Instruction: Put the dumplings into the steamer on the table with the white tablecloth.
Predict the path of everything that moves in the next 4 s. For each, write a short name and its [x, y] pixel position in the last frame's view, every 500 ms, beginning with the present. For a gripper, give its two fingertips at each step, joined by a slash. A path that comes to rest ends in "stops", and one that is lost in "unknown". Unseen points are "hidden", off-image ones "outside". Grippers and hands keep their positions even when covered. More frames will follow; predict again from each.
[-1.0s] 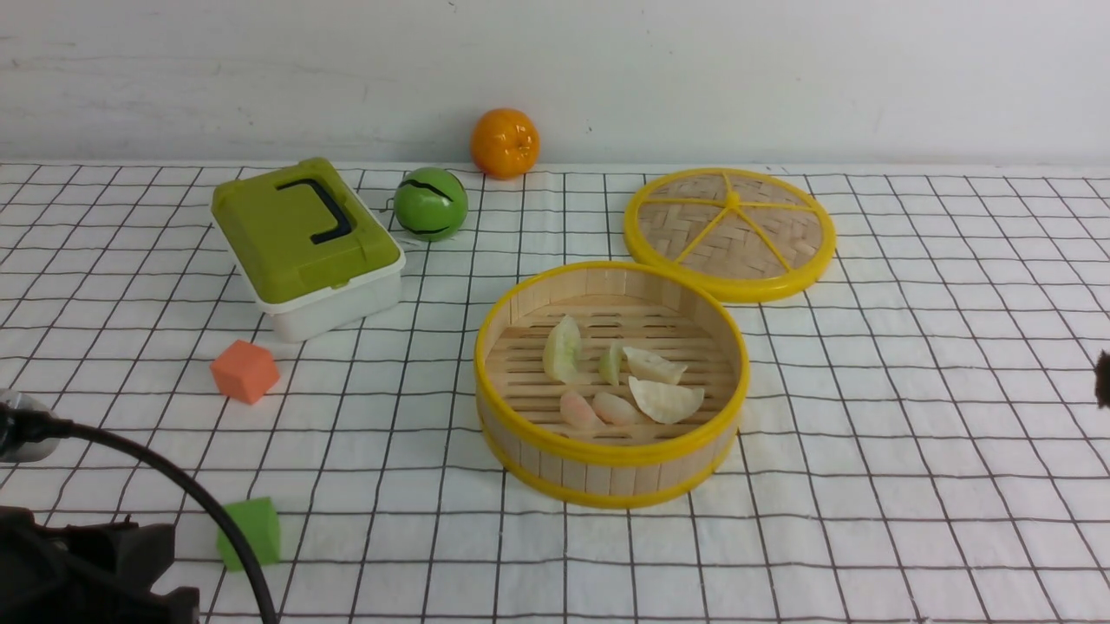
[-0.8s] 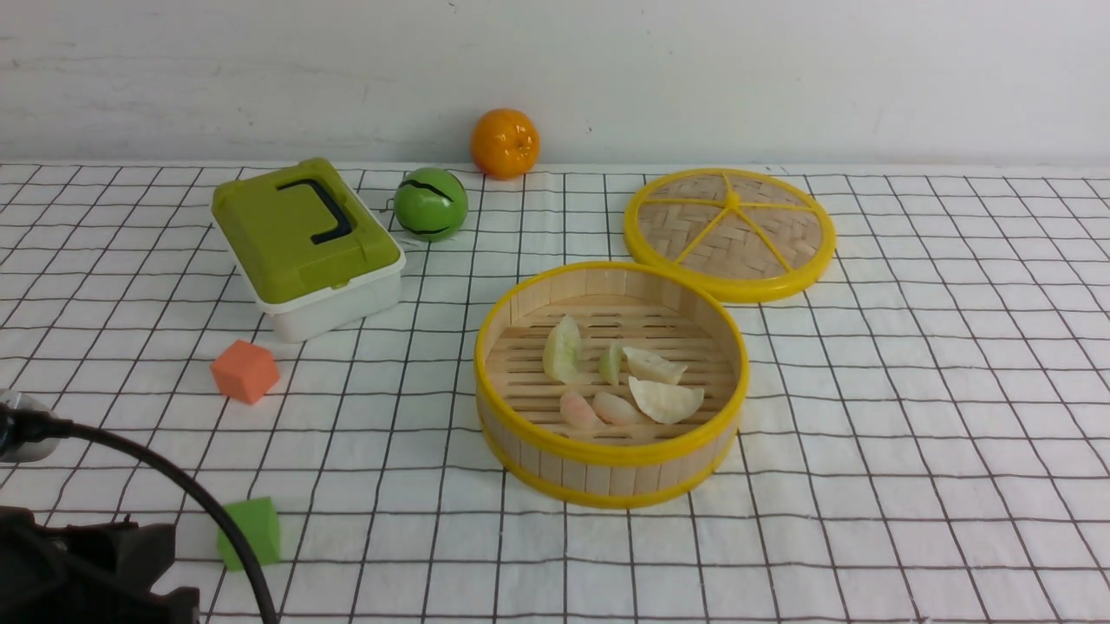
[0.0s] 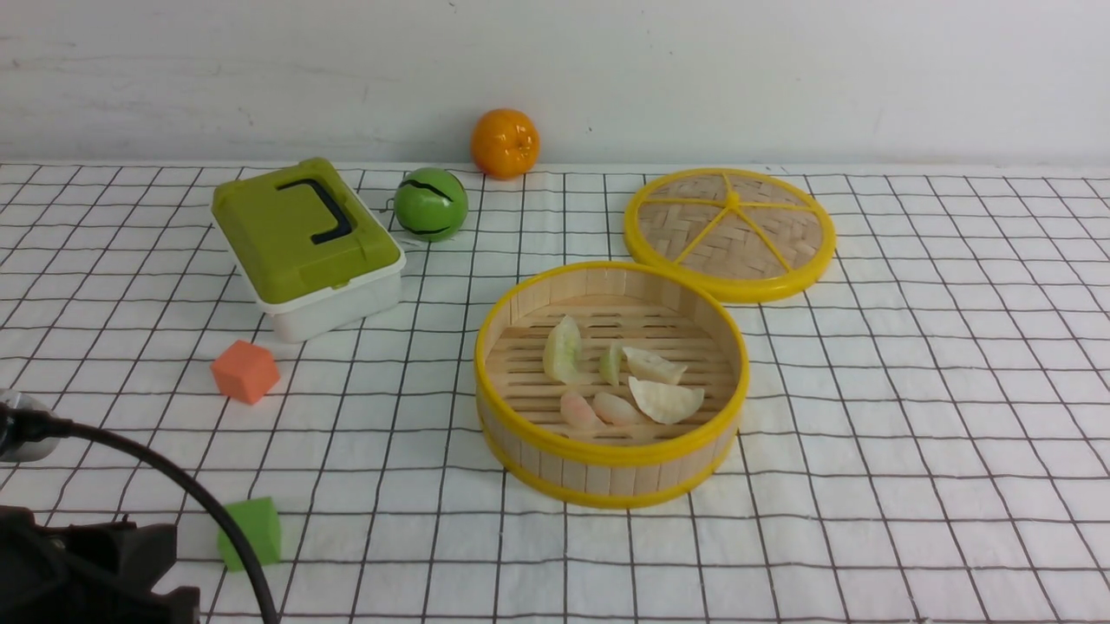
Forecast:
robot's left gripper: [140, 538]/[173, 541] [138, 538]/[175, 541] [138, 539]/[177, 543] outside/[11, 570] outside outside stops

